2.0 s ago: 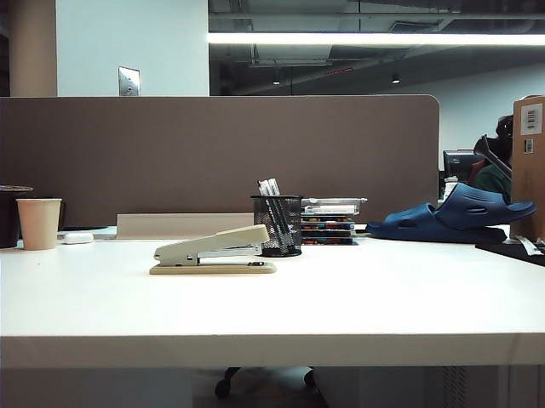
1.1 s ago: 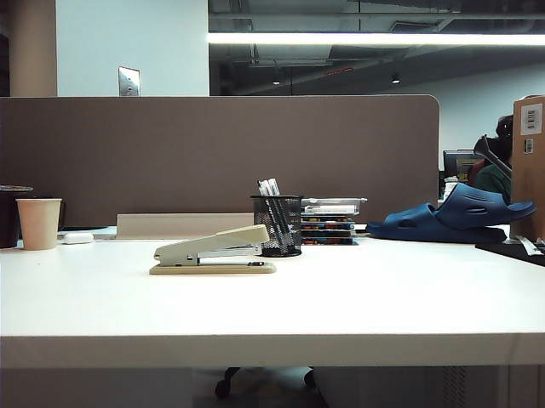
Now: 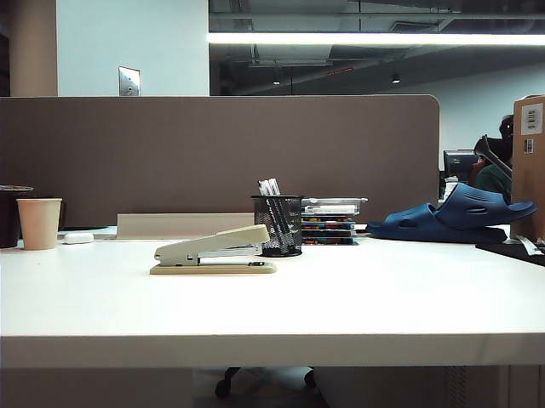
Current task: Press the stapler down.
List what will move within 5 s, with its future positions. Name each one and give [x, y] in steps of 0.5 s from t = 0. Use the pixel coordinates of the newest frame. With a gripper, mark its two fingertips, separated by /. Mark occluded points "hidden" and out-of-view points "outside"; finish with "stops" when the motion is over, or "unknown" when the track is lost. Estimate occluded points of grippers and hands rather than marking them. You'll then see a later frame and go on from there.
robot's right gripper: outside outside outside outside [424, 1]/[424, 1] [319, 62]/[319, 62] [284, 134]/[284, 134] [266, 170]/[266, 170] [254, 200]/[254, 200] [248, 218]/[248, 218] [251, 224]/[251, 224]

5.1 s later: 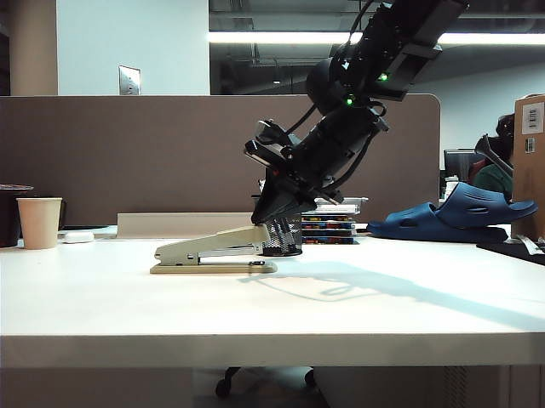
robot's right gripper: [252, 224]/[252, 224] [254, 233]/[254, 233] [253, 237]/[253, 237] [254, 235]/[254, 235] [255, 223]/[255, 223] [265, 169]/[265, 169] [361, 46]/[361, 46] outside outside outside outside

